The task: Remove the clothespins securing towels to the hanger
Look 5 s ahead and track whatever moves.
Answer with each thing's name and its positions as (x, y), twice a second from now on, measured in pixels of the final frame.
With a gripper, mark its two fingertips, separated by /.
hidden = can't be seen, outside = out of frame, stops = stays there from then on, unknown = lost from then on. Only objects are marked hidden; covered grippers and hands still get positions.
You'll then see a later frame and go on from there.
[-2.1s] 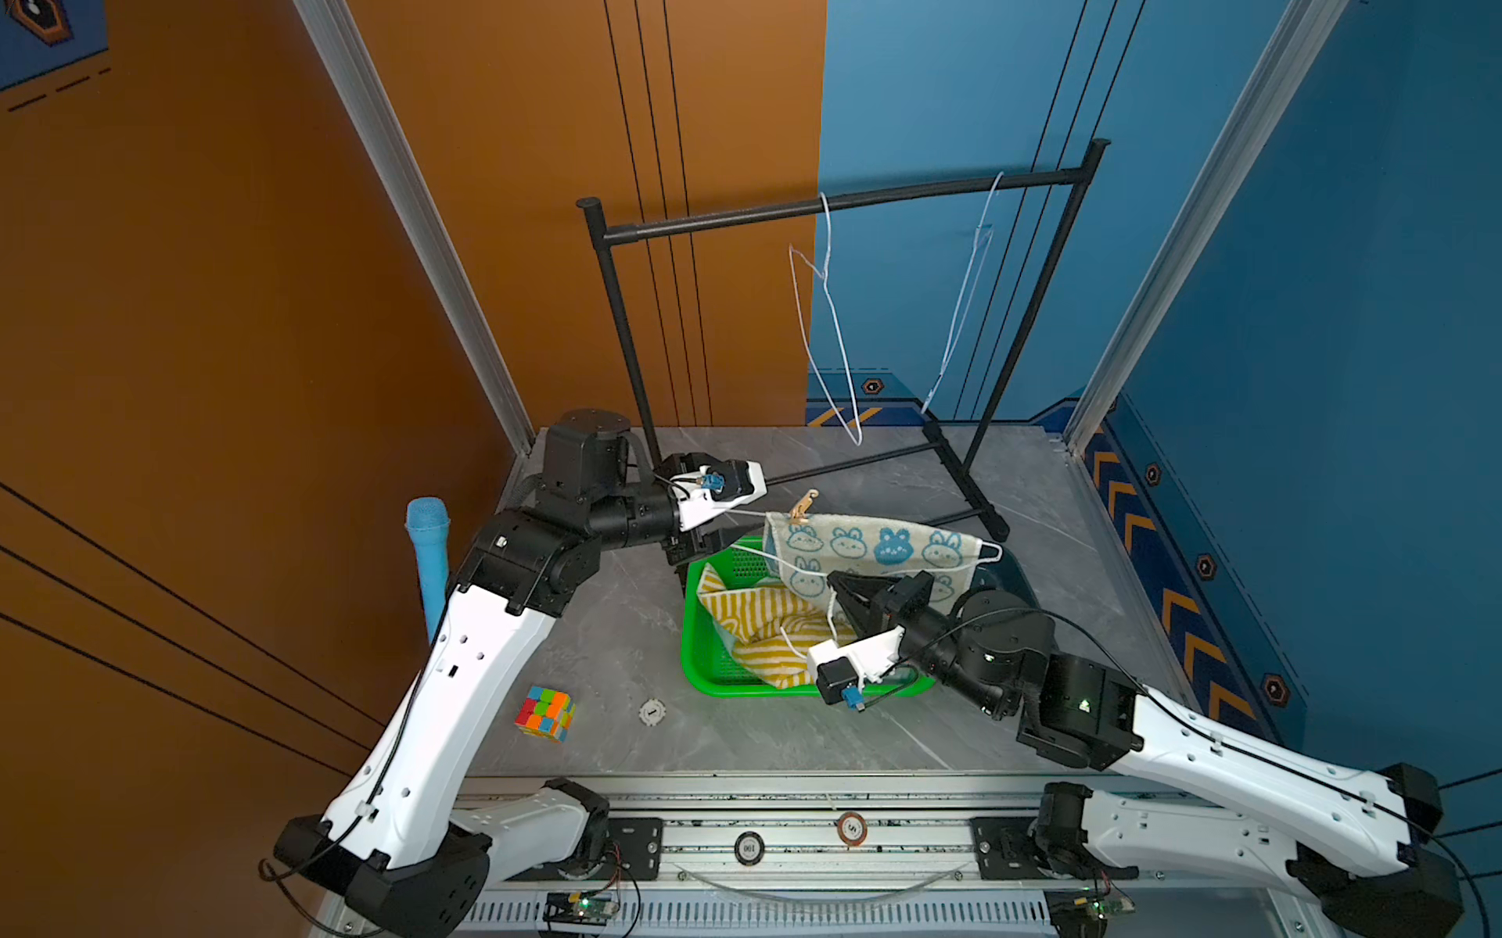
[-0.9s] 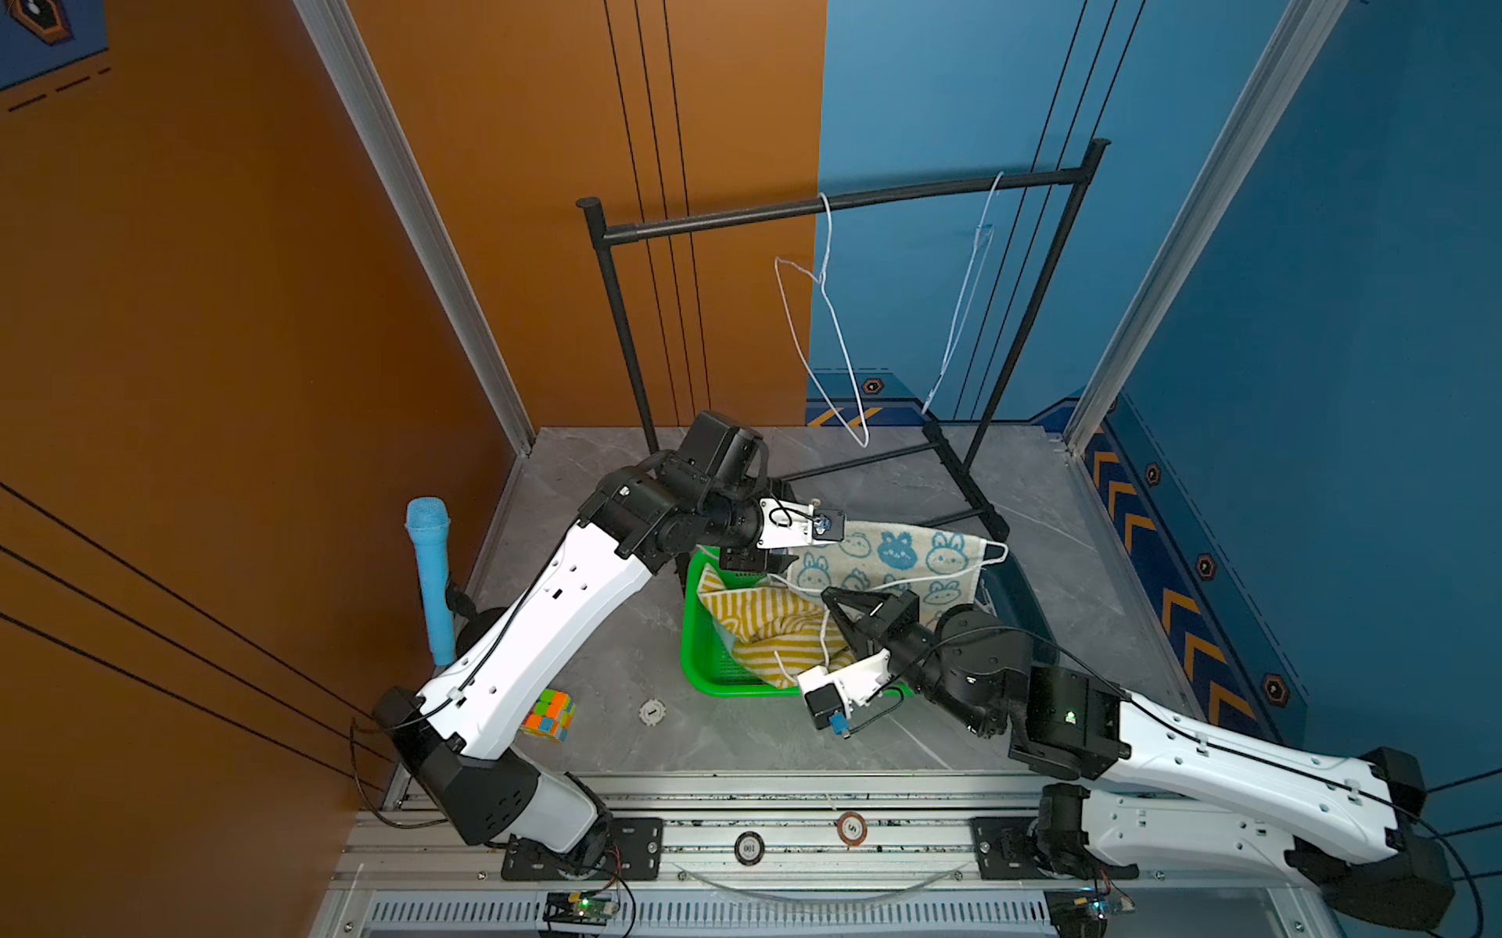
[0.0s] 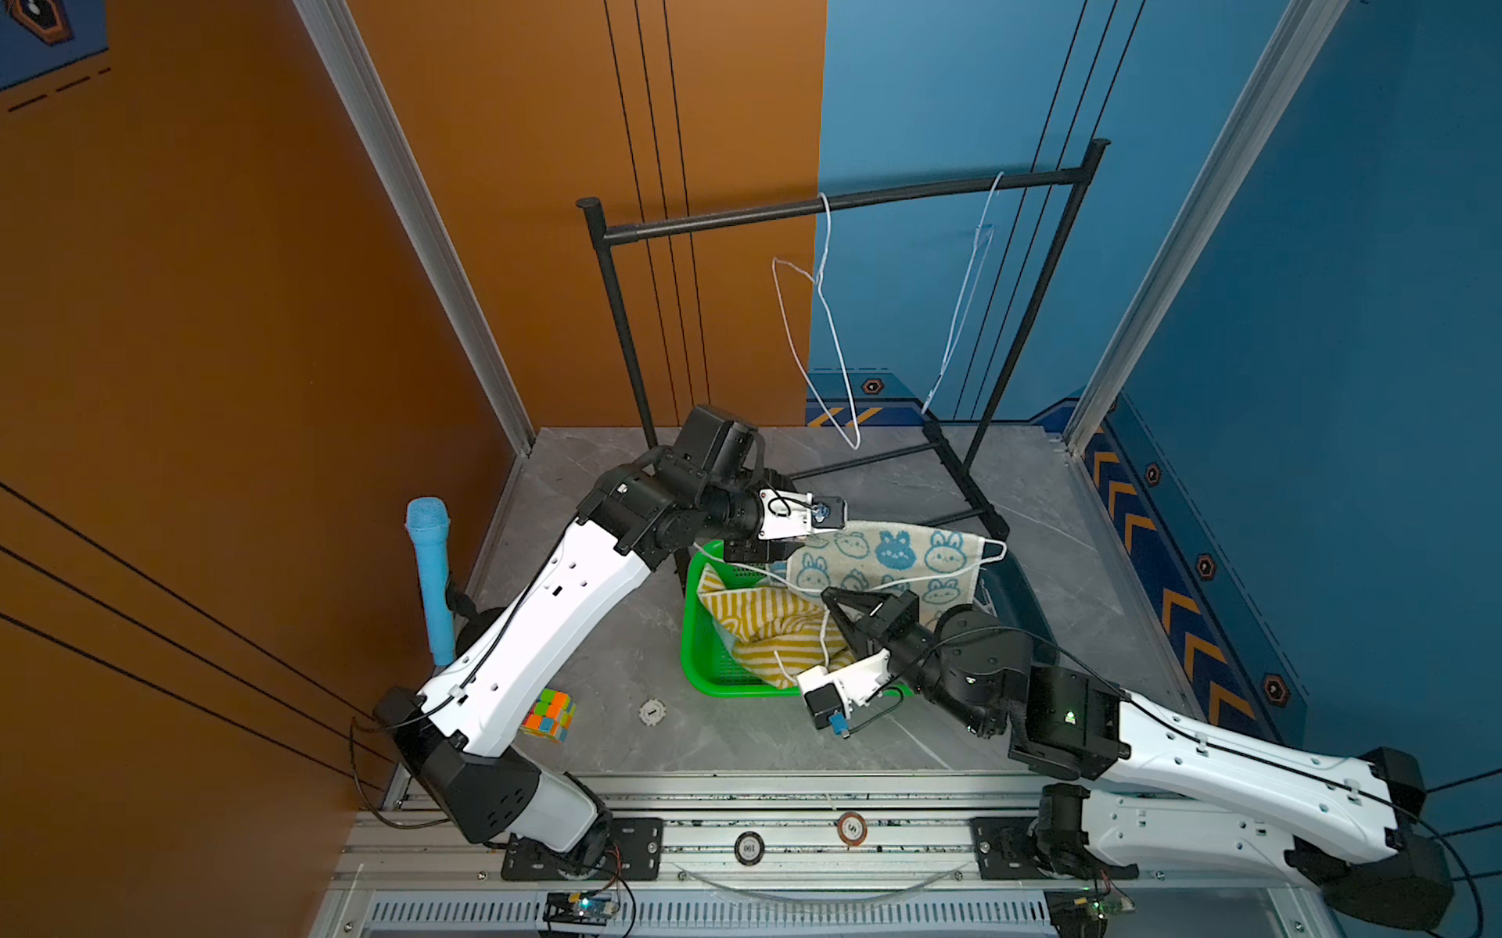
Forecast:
cream towel with blue rabbits: (880, 570) (880, 570) (878, 574) (860, 584) (844, 602) (841, 611) stops
white wire hanger: (859, 575) (857, 575) (855, 578) (839, 586) (827, 603) stops
robot's left gripper: (800, 504)/(799, 542) (802, 513)/(801, 539) (802, 523)/(802, 535) (766, 496)/(769, 507) (740, 500)/(744, 509) (745, 497)/(750, 504) stops
robot's right gripper: (826, 594)/(826, 592) (825, 595)/(824, 593) (825, 595)/(825, 593) (813, 592)/(813, 590) (796, 606)/(795, 601) (827, 634)/(833, 583) (814, 593)/(855, 532) (769, 554)/(804, 509) (758, 528)/(778, 503) (761, 517)/(768, 508) (761, 516)/(767, 508)

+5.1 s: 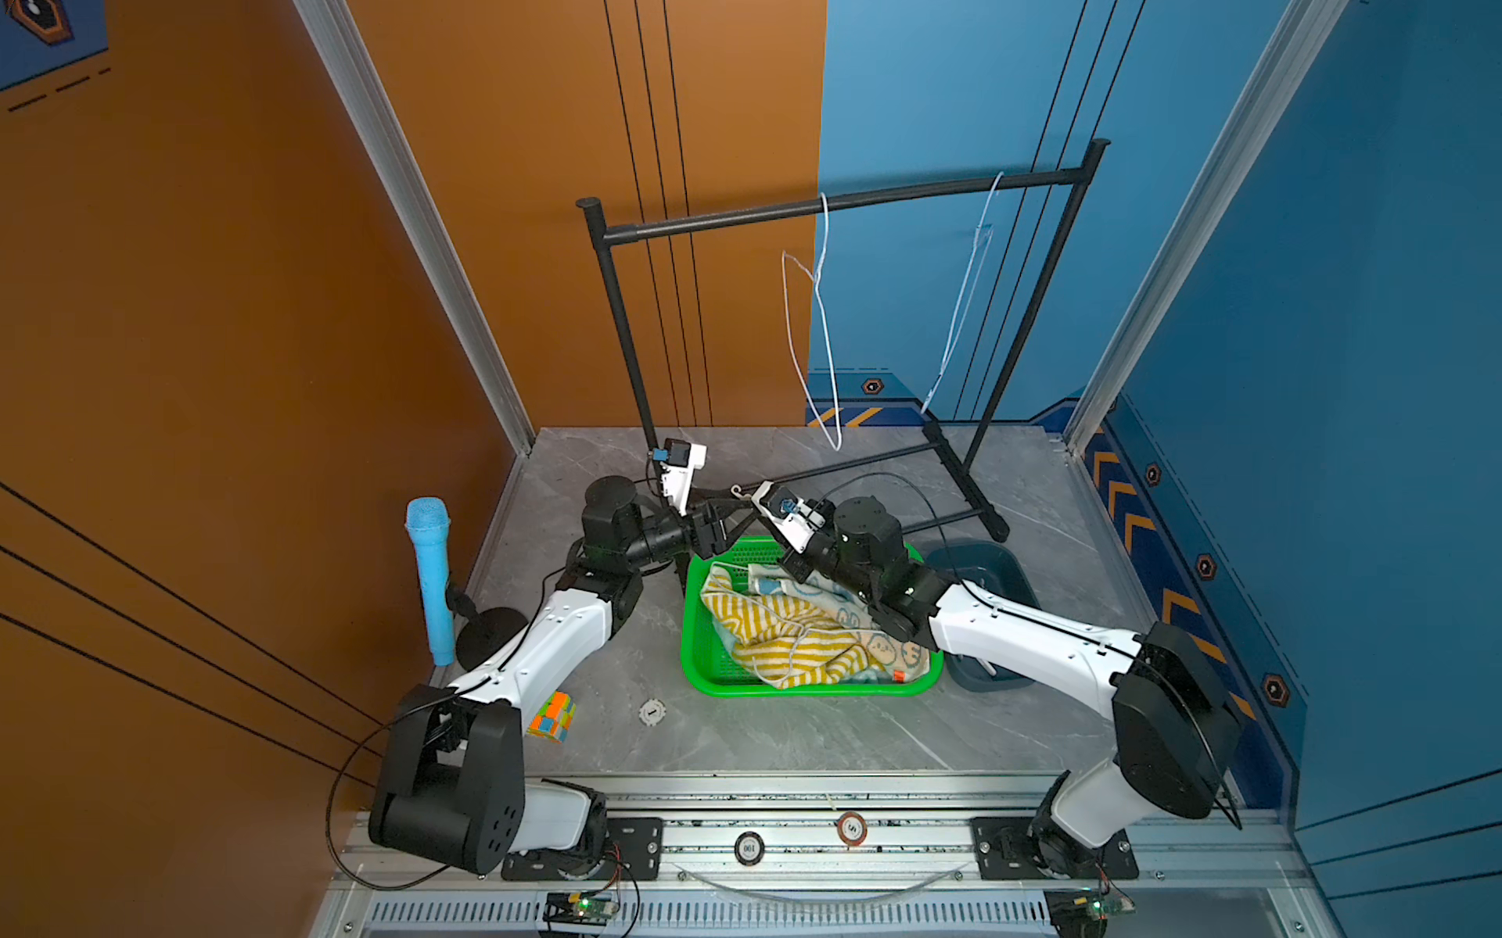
wooden clothespin: (753, 502) (781, 506) (870, 517) (980, 548) (987, 592) (994, 623) stops
robot's left gripper: (746, 497)/(762, 506) (715, 485)/(742, 503) (681, 476)/(720, 500) (667, 480)/(709, 504) stops
robot's right gripper: (762, 515)/(768, 508) (786, 517)/(793, 509) (877, 536)/(886, 530) (987, 568)/(996, 567) (993, 599)/(1002, 600) (985, 594)/(1014, 598) (948, 577)/(983, 566) (869, 628)/(905, 566) (840, 659)/(843, 593) (835, 631)/(834, 595) (832, 616)/(832, 603)

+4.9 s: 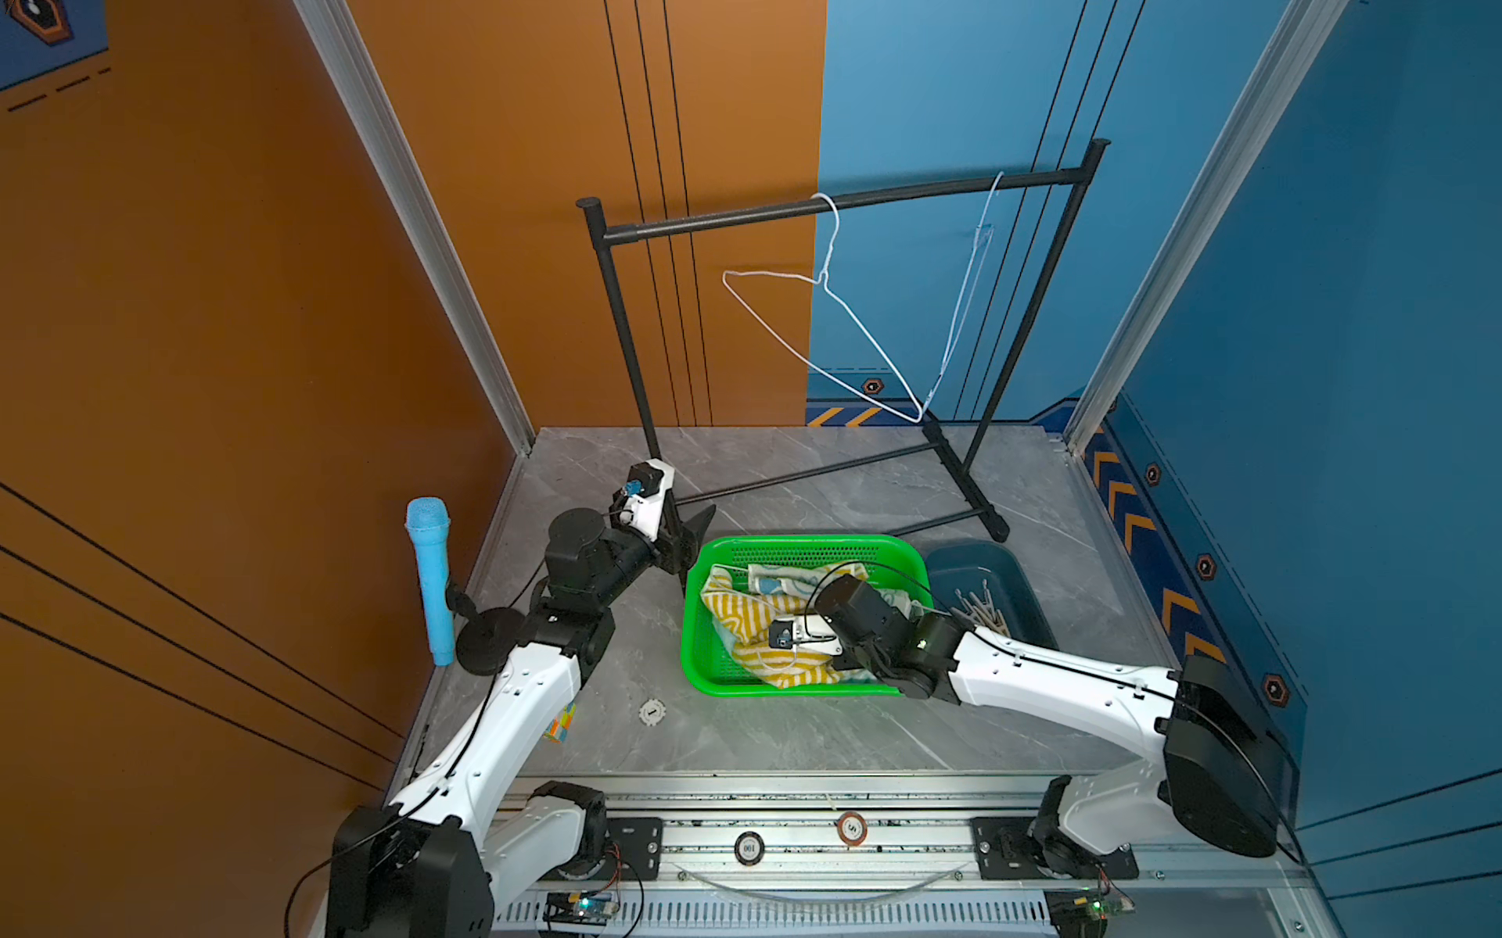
cream towel with blue rabbits: (845, 617) (842, 605) (850, 584) (854, 586) (854, 584) (854, 582) (853, 578) (846, 574) (817, 555) (778, 539) (799, 546)
white wire hanger: (838, 607) (845, 588) (868, 539) (871, 542) (873, 542) (873, 540) (873, 538) (875, 540) (877, 539) (883, 536) (906, 521)
robot's left gripper: (670, 484)/(713, 508) (670, 484)/(713, 508) (696, 497)/(728, 518) (773, 532)/(796, 553) (794, 531)/(817, 546) (811, 536)/(819, 542) (814, 532)/(814, 532) (817, 516)/(818, 517) (804, 462)/(805, 463) (767, 421)/(768, 422) (815, 447)/(816, 449)
robot's right gripper: (831, 618)/(831, 601) (843, 592)/(844, 590) (883, 552)/(885, 551) (884, 559)/(886, 557) (883, 560)/(885, 558) (882, 559)/(883, 558) (884, 556)/(886, 554) (881, 557)/(882, 555) (882, 560)/(884, 559) (894, 560)/(896, 559) (923, 547)/(925, 545)

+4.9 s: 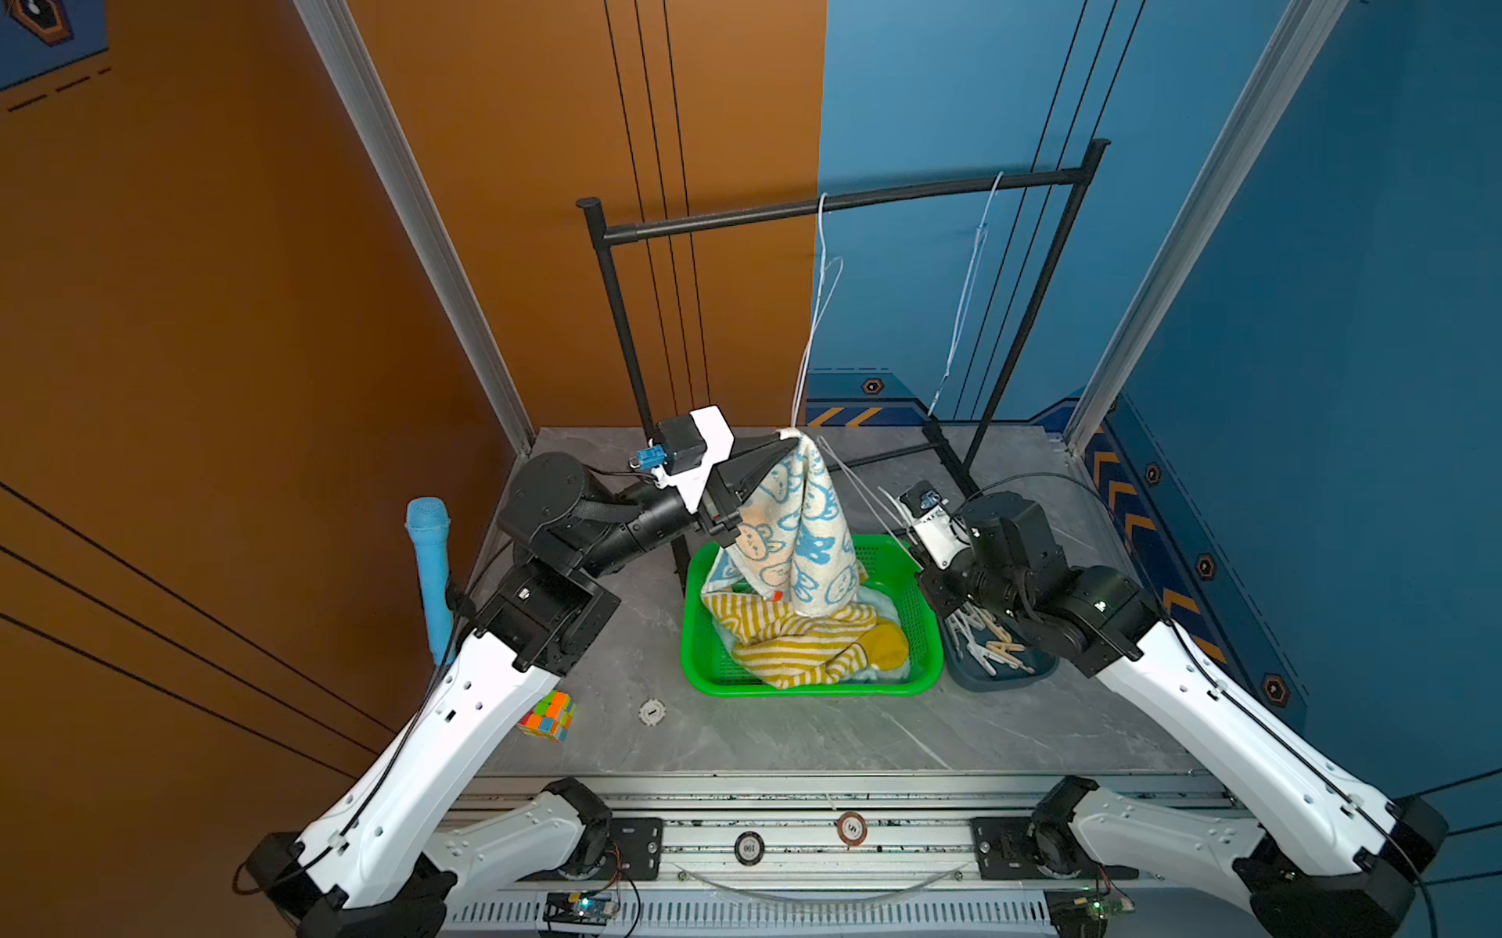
cream towel with blue rabbits: (789, 535) (843, 593) (838, 617) (826, 623) stops
white wire hanger: (899, 525) (934, 504) (938, 505) (931, 508) (926, 510) (903, 527) (869, 552) (842, 575) (835, 594) (835, 601) (847, 594)
robot's left gripper: (795, 437)/(796, 438) (862, 495)/(863, 496) (812, 568)/(813, 569) (753, 610)/(754, 611) (730, 599)/(745, 605) (680, 549)/(717, 571) (711, 495)/(742, 527) (759, 497)/(774, 542) (791, 528)/(790, 564) (789, 548)/(789, 550) (790, 546)/(790, 548)
robot's right gripper: (914, 550)/(916, 549) (963, 540)/(966, 539) (958, 545)/(960, 544) (949, 545)/(952, 544) (944, 545)/(946, 544) (925, 551)/(927, 550) (881, 566)/(883, 565) (854, 584)/(855, 582) (838, 602)/(839, 600) (834, 603)/(839, 596) (877, 615)/(903, 581)

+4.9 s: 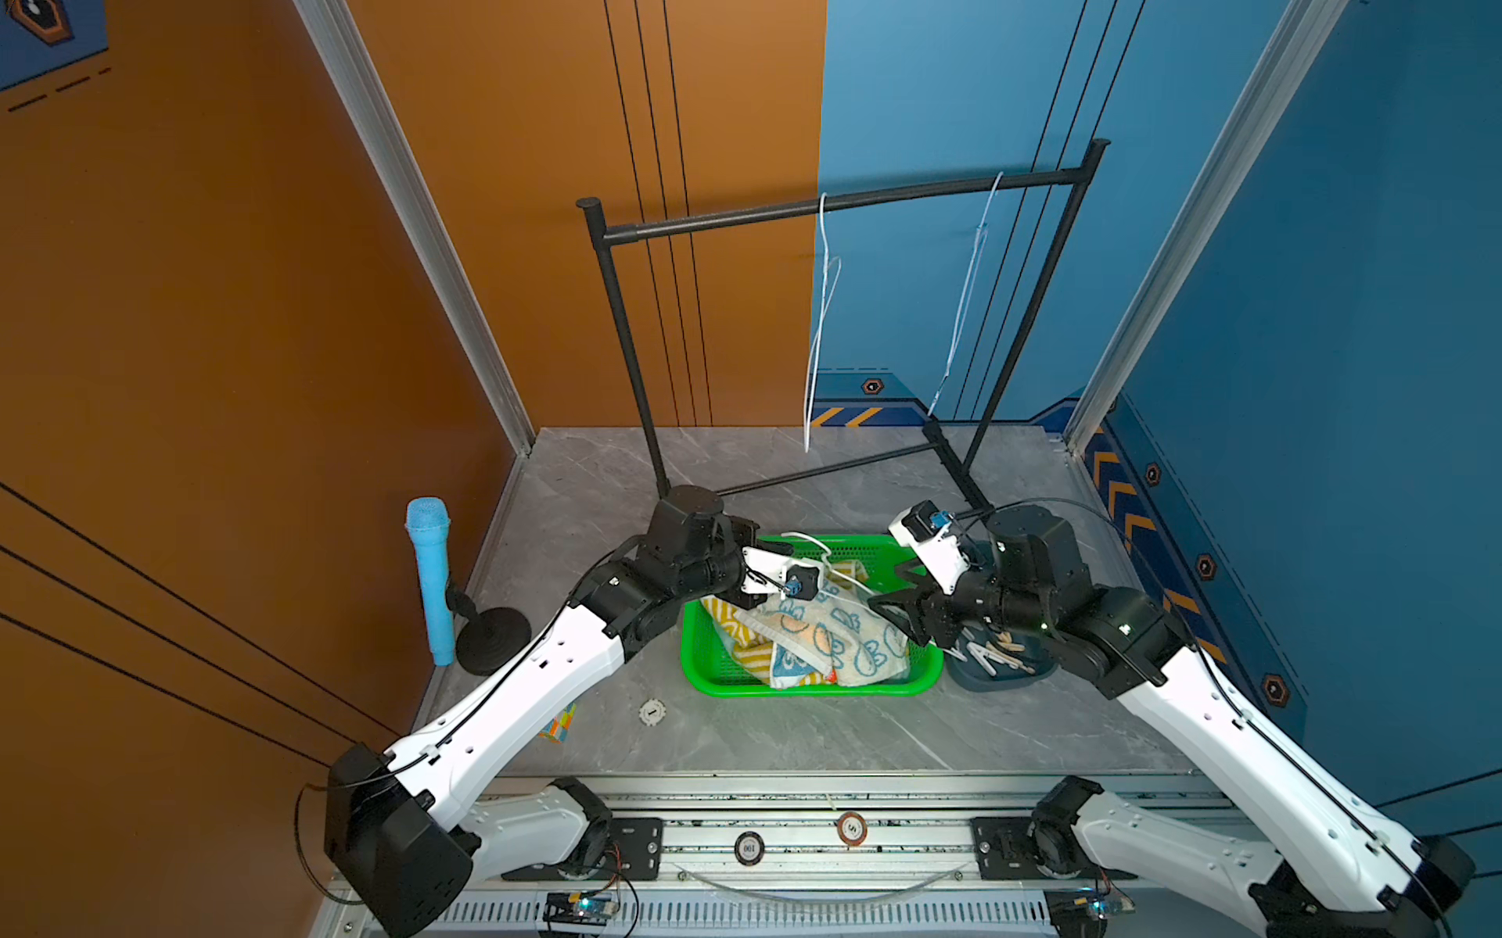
white wire hanger: (845, 593) (854, 596) (880, 524) (906, 453) (893, 391) (881, 330) (879, 298) (880, 308) (873, 313) stops
robot's left gripper: (789, 546)/(789, 548) (791, 542)/(791, 544) (783, 493)/(794, 534) (704, 492)/(733, 528) (684, 509)/(716, 540) (682, 507)/(713, 537) (680, 506)/(712, 537) (676, 507)/(710, 539) (658, 505)/(698, 535) (584, 526)/(640, 535) (547, 573)/(602, 567)
robot's right gripper: (870, 603)/(895, 572) (894, 619)/(900, 610) (925, 609)/(926, 608) (929, 525)/(931, 525) (897, 392)/(898, 393) (867, 336)/(869, 336) (849, 351)/(866, 355) (872, 319)/(929, 324) (971, 391)/(1050, 390) (1050, 508)/(1127, 525) (1049, 561)/(1116, 585)

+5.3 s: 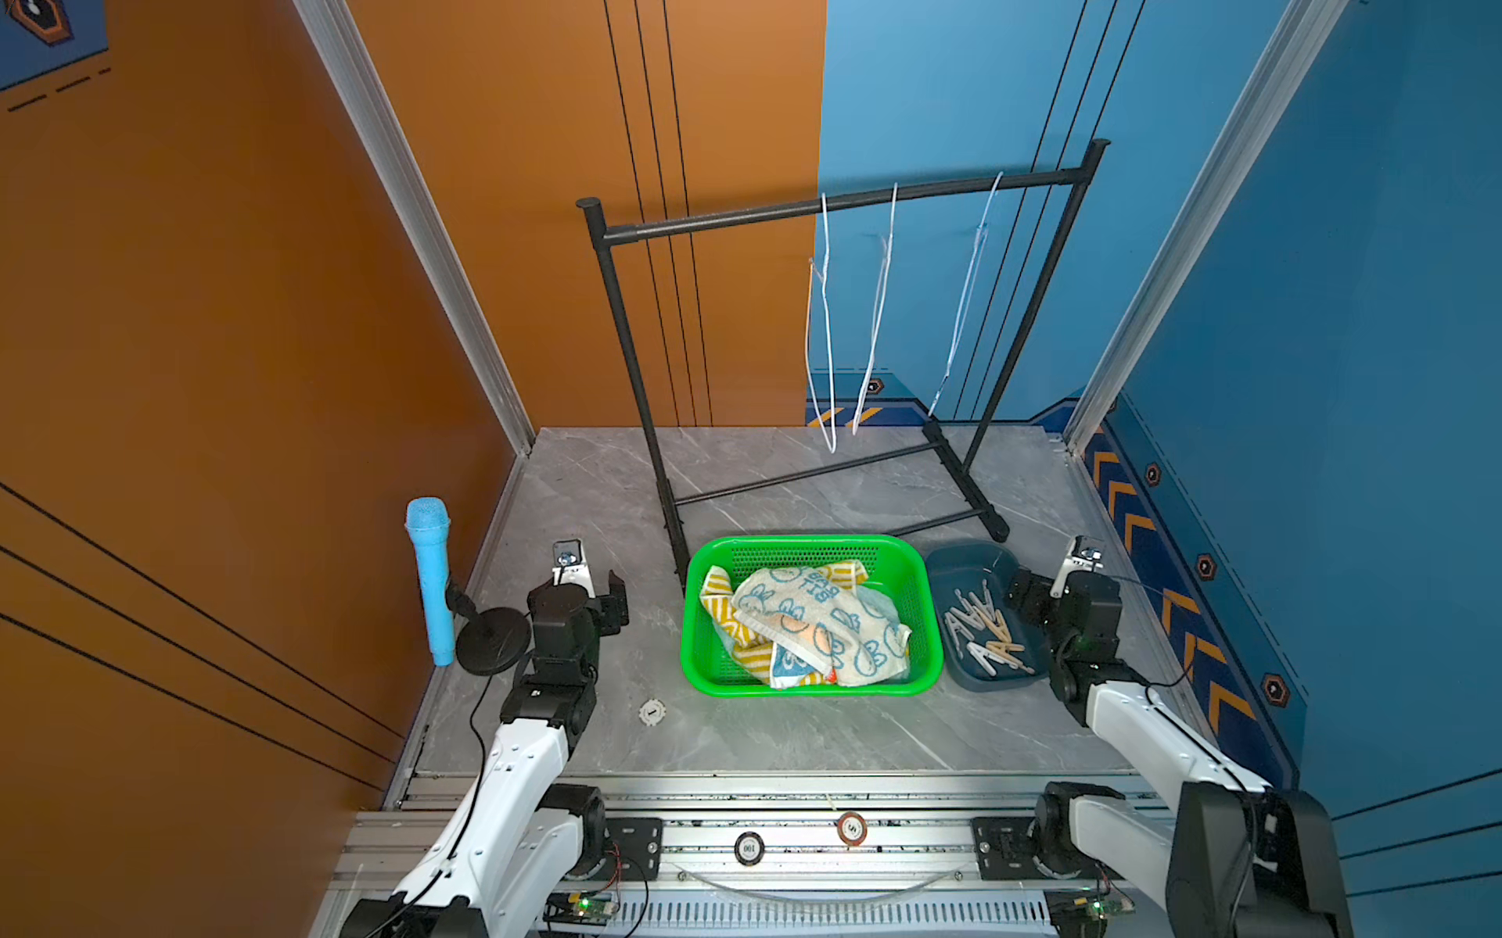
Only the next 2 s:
robot's left gripper: (556, 581)/(609, 575) (581, 573)/(632, 571) (596, 571)/(649, 572) (591, 561)/(647, 560) unknown
robot's right gripper: (1020, 569)/(1082, 587) (984, 563)/(1041, 572) stops

